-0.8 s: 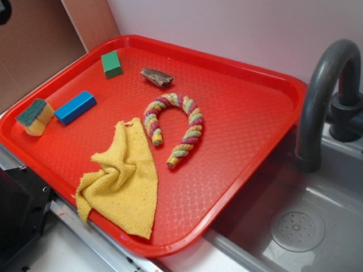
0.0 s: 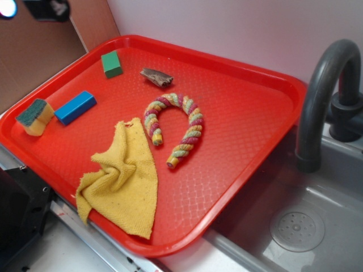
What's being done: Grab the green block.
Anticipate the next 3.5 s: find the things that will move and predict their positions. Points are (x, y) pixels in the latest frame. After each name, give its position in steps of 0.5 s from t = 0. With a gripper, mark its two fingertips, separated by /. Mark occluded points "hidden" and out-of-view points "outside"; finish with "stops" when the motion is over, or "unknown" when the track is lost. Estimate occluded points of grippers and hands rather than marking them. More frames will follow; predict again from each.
green block: (112, 64) (112, 64) (112, 64) (112, 64) (116, 61) (118, 60) (106, 34) hidden
robot's right gripper: (11, 18)/(53, 21) (49, 31)/(90, 19) (77, 55)/(113, 45) (96, 61)/(129, 52) (102, 65)/(134, 56) (106, 69)/(129, 62) (96, 50)/(122, 46) outside

